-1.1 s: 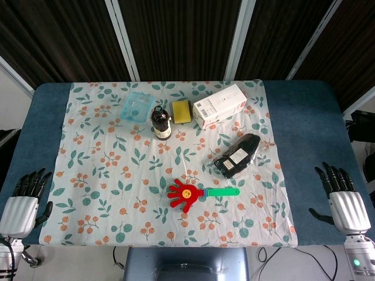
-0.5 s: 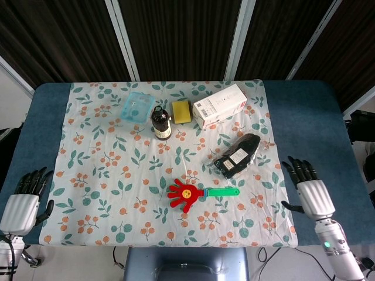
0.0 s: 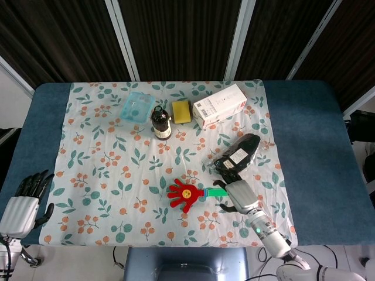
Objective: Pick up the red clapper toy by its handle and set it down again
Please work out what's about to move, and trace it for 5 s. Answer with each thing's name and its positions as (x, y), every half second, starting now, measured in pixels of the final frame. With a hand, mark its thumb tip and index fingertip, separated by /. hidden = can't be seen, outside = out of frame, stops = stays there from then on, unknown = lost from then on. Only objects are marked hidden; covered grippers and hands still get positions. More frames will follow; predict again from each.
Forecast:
red hand-shaped clapper toy with green handle: (200, 194) (200, 194) (200, 194) (200, 195) (197, 192) (193, 188) (217, 174) (196, 191) (206, 187) (219, 171) (203, 178)
right robot hand: (220, 204)/(214, 184) (215, 201)/(210, 187) (215, 199)/(211, 188) (214, 198)/(210, 189) (211, 196)/(208, 187) (207, 194)/(204, 184) (226, 188)/(226, 178) (210, 198)/(208, 187) (220, 194)/(218, 184) (230, 184)/(231, 173) (217, 187)/(216, 177)

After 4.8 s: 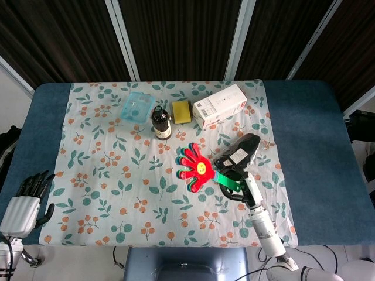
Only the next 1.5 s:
red hand-shaped clapper toy with green handle: (208, 173) (197, 186) (191, 194) (193, 193)
right robot hand: (221, 184)/(221, 173) (210, 192)/(208, 182) (211, 197)/(207, 180) (222, 198)/(215, 169)

